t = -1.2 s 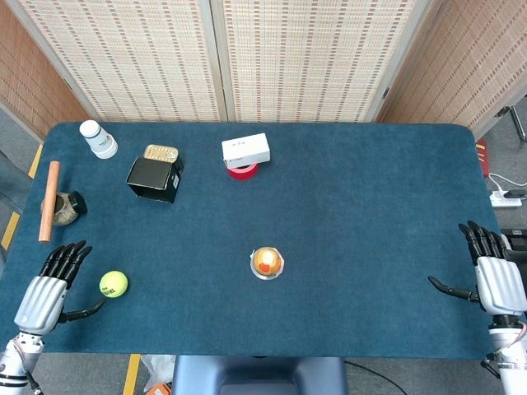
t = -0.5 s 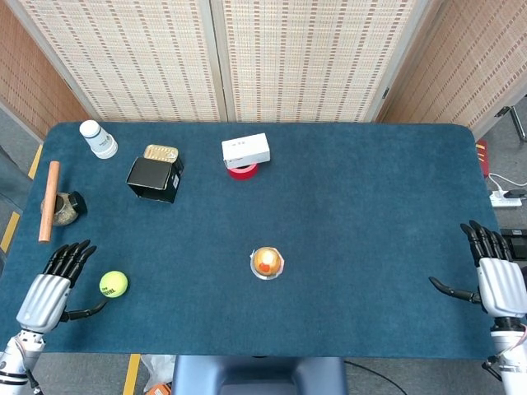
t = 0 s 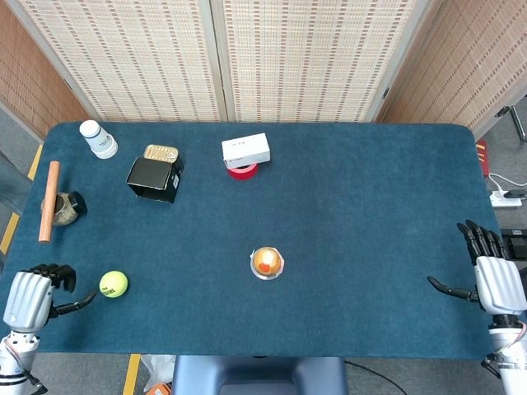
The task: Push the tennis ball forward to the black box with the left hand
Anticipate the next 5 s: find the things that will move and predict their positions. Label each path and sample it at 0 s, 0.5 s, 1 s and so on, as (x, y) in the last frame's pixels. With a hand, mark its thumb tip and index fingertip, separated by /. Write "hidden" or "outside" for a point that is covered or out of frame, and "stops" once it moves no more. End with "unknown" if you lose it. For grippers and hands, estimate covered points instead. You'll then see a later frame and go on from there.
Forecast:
yellow tennis ball: (114, 284) (114, 284) (114, 284) (114, 284) (114, 284) (116, 279) (125, 260) (133, 240) (140, 223) (140, 214) (146, 201)
left robot hand: (97, 290)/(71, 291) (92, 319)/(87, 324) (118, 342)/(112, 346) (125, 333)/(119, 338) (121, 317)/(114, 321) (128, 304)/(121, 310) (137, 284)/(130, 290) (143, 263)/(136, 268) (148, 243)/(141, 248) (152, 233)/(145, 236) (159, 238)/(153, 224)
right robot hand: (427, 276)/(458, 223) (425, 279)/(454, 224) (423, 281)/(450, 226) (424, 281)/(450, 226) (422, 282)/(449, 226) (423, 284)/(451, 228) (424, 283)/(451, 227) (423, 281)/(450, 226) (421, 279)/(449, 225) (419, 279)/(446, 225) (416, 281)/(441, 227)

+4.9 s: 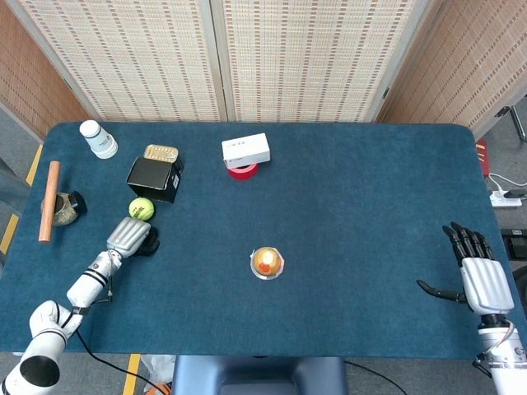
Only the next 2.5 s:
yellow tennis ball: (142, 209) (155, 187) stops
left robot hand: (158, 242)/(151, 239) (160, 231)/(156, 196) (155, 231)/(153, 195) (140, 237)/(134, 201) (104, 259)/(92, 223) (68, 281)/(50, 245)

